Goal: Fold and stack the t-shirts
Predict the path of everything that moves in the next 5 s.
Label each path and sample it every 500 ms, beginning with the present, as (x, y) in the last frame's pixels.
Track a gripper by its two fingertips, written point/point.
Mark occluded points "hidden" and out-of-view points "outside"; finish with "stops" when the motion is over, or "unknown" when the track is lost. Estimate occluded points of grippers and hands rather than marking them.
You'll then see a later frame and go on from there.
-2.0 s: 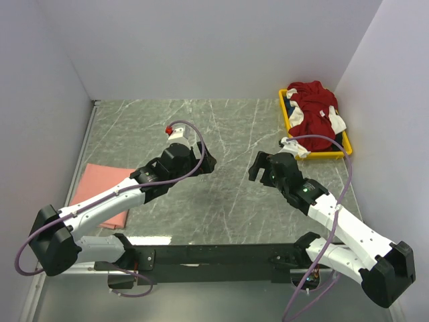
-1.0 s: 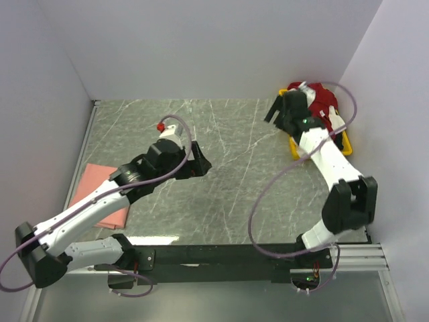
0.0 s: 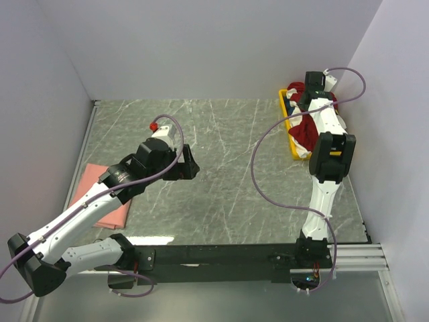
red t-shirt: (314, 114) (314, 113) (312, 103) (291, 94) (244, 135) (228, 184) stops
robot's left gripper: (176, 168)/(198, 168) (174, 167)/(196, 167) (174, 166)/(196, 166) (173, 165)/(195, 163) (168, 169)/(189, 165) (163, 194)/(179, 186) (162, 206)/(177, 197) (164, 208)/(177, 197) (159, 220)/(171, 210) (161, 228)/(174, 215) (164, 224)/(174, 214)
robot's right gripper: (304, 107)/(310, 110) (318, 96)/(318, 96) (331, 66)/(331, 66) (300, 32)/(300, 32) (261, 73)/(261, 73) (260, 132)/(268, 135) (259, 182)/(269, 185) (259, 175)/(268, 178) (260, 175)/(267, 178) stops

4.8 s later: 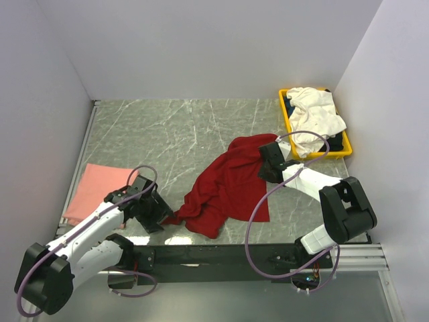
red t-shirt: (229, 184) (229, 184) (226, 183) (223, 182) (223, 182) (217, 175) (215, 163) (224, 142) (223, 143) (212, 91) (210, 96)
robot's left gripper: (163, 228)/(174, 216) (167, 217)/(171, 212) (159, 195)/(159, 195) (153, 186)/(153, 186) (152, 186)/(152, 186) (150, 184)/(150, 184) (134, 146)/(134, 146) (101, 121)/(101, 121) (105, 81)/(105, 81) (95, 23)/(95, 23) (106, 80)/(106, 80)
robot's right gripper: (263, 174)/(265, 176) (264, 175)/(264, 176) (266, 170)/(266, 170) (261, 170)/(268, 173) (256, 178)/(262, 180) (263, 167)/(263, 167) (300, 113)/(300, 113) (338, 97)/(338, 97) (319, 72)/(319, 72) (292, 20)/(292, 20) (292, 85)/(292, 85)

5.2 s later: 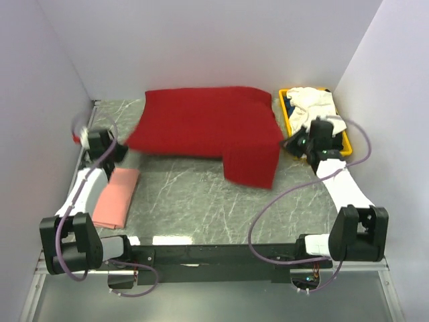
red t-shirt: (213, 129) (214, 148) (214, 149) stops
folded pink t-shirt: (101, 195) (100, 196) (97, 198) (90, 200) stops
robot's left gripper: (127, 147)/(127, 147) (133, 179)/(135, 176) (125, 189)/(132, 172) (117, 191)/(124, 171) (116, 188)/(123, 171) (129, 191)/(134, 180) (130, 189)/(133, 183) (132, 185)/(132, 185) (132, 186)/(132, 186) (131, 184)/(131, 184) (128, 184)/(128, 184)
robot's right gripper: (280, 143)/(280, 143) (276, 167)/(282, 173) (267, 164)/(275, 170) (260, 167)/(269, 172) (264, 169)/(272, 175) (269, 175)/(278, 180) (275, 182)/(284, 188) (274, 193)/(284, 200) (275, 197)/(279, 201) (275, 201)/(275, 201) (277, 203)/(277, 203)

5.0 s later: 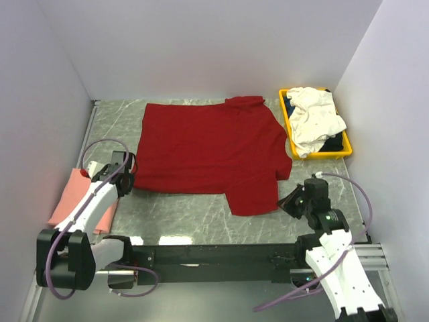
red t-shirt: (214, 152) (214, 154) (213, 151) (212, 144) (212, 140) stops
robot's left gripper: (128, 184)/(128, 184) (125, 186)/(125, 186) (129, 177)/(129, 177) (137, 157)/(137, 157) (137, 152)/(137, 152) (136, 152)/(136, 152) (138, 150)/(138, 150) (139, 150)/(139, 150) (139, 147)/(139, 147) (140, 145)/(140, 144) (139, 148)/(148, 135)
robot's right gripper: (278, 203)/(278, 203) (278, 211)/(278, 211) (277, 184)/(277, 184) (271, 146)/(271, 146) (272, 140)/(272, 140) (277, 138)/(277, 138) (281, 139)/(281, 139) (281, 138)/(281, 138) (277, 135)/(277, 135) (276, 130)/(276, 130) (269, 129)/(275, 134)

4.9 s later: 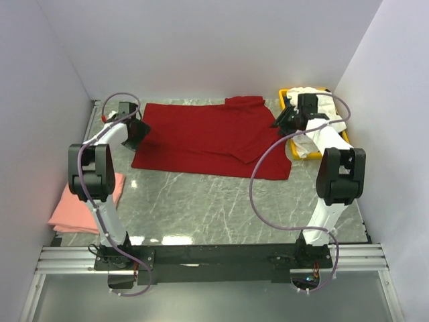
red t-shirt: (212, 138) (212, 138) (211, 139) (210, 140) (210, 140) (210, 140) (210, 141) (207, 145) (205, 149) (205, 158) (204, 160)
robot's left gripper: (139, 147)/(148, 134) (149, 161)/(157, 148) (147, 165)/(154, 152) (147, 166)/(154, 153) (146, 168)/(153, 155) (145, 168)/(153, 155) (149, 155)/(156, 142) (147, 164)/(153, 151) (141, 176)/(147, 162) (137, 184)/(145, 171) (132, 151)/(142, 132)
robot's right gripper: (270, 127)/(276, 133) (257, 154)/(263, 159) (252, 156)/(258, 160) (249, 154)/(251, 155) (241, 136)/(241, 136) (239, 136)/(246, 139) (259, 151)/(266, 156) (265, 164)/(271, 169) (266, 177)/(271, 181) (269, 195)/(274, 199) (270, 154)/(276, 158)

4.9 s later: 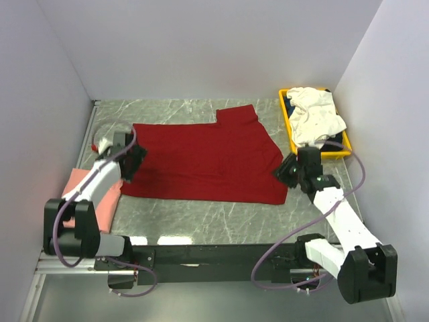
robot's left gripper: (133, 174)/(143, 156) (128, 131)/(138, 116) (129, 125)/(138, 117) (133, 127)/(140, 120) (130, 125)/(137, 119) (134, 120)/(141, 115) (135, 124)/(141, 121) (139, 123)/(139, 123) stops
robot's right gripper: (272, 173)/(277, 177) (259, 126)/(264, 130) (252, 111)/(257, 113) (249, 116)/(254, 118) (251, 118)/(256, 120) (251, 117)/(256, 119) (252, 117)/(256, 120) (253, 114)/(258, 117) (254, 117)/(258, 121) stops

